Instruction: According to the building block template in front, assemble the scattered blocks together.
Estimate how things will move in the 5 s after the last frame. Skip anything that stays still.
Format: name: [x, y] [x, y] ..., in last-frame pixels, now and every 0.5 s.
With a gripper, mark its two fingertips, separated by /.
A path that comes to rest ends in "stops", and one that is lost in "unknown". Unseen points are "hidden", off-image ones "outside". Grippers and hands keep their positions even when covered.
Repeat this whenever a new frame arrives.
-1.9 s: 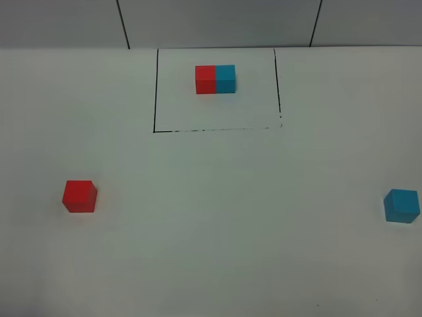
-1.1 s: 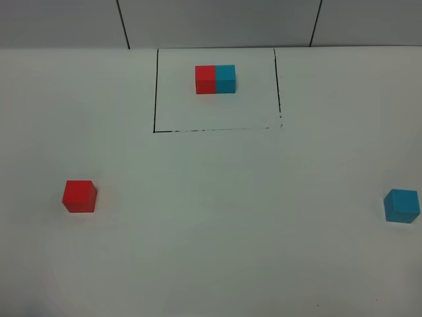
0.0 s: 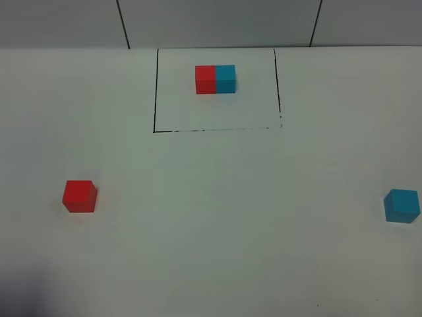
red cube: [80, 196] [80, 196] [80, 196] [80, 196] [80, 196] [80, 196] [76, 199] [114, 181] [165, 158] [196, 162] [210, 166]
left gripper: outside [0, 225]/[11, 229] [16, 198]/[73, 203] [32, 200]/[86, 204] [48, 201]/[99, 205] [57, 202]/[105, 205] [58, 209]/[91, 213] [105, 197]/[118, 195] [168, 179]/[161, 169] [196, 186]/[193, 167] [205, 191]/[209, 170]

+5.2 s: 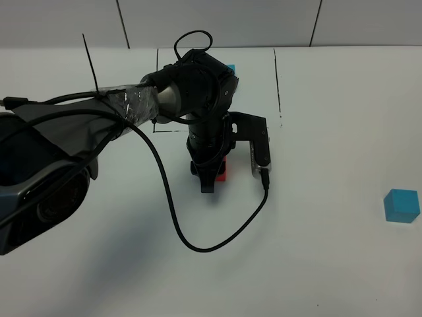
left gripper: [208, 192]/[212, 170] [206, 192]/[212, 170] [204, 192]/[210, 162] [169, 138]/[161, 125] [73, 108]/[59, 91] outside outside outside outside outside outside

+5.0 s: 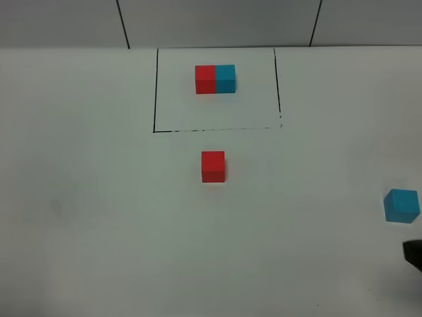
blue cube: [402, 205] [402, 205] [402, 205] [402, 205] [401, 205] [375, 186] [309, 169] [275, 166] [260, 165] [247, 165] [243, 166]
right gripper: [405, 256]/[421, 258] [387, 212]/[421, 211] [379, 202]/[421, 201] [377, 212]/[421, 210] [384, 217]/[420, 213] [369, 210]/[384, 194] [313, 201]/[313, 177] [281, 197]/[277, 172] [267, 194]/[262, 171] [253, 191]/[249, 169] [250, 191]/[245, 169]

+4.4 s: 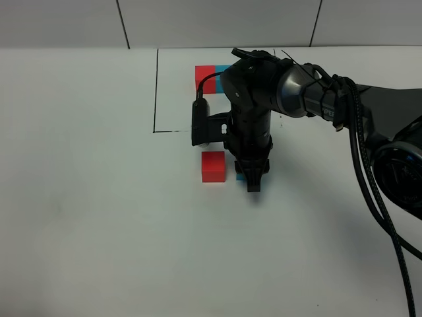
blue cube: [248, 165] [244, 166] [239, 166] stops
right gripper: [254, 191]/[249, 169] [250, 191]/[245, 169] [246, 191]/[242, 170] [245, 192]/[241, 170] [245, 192]/[241, 170] [245, 195]/[240, 165] [269, 160]/[272, 140] [339, 140]/[356, 129] outside outside outside

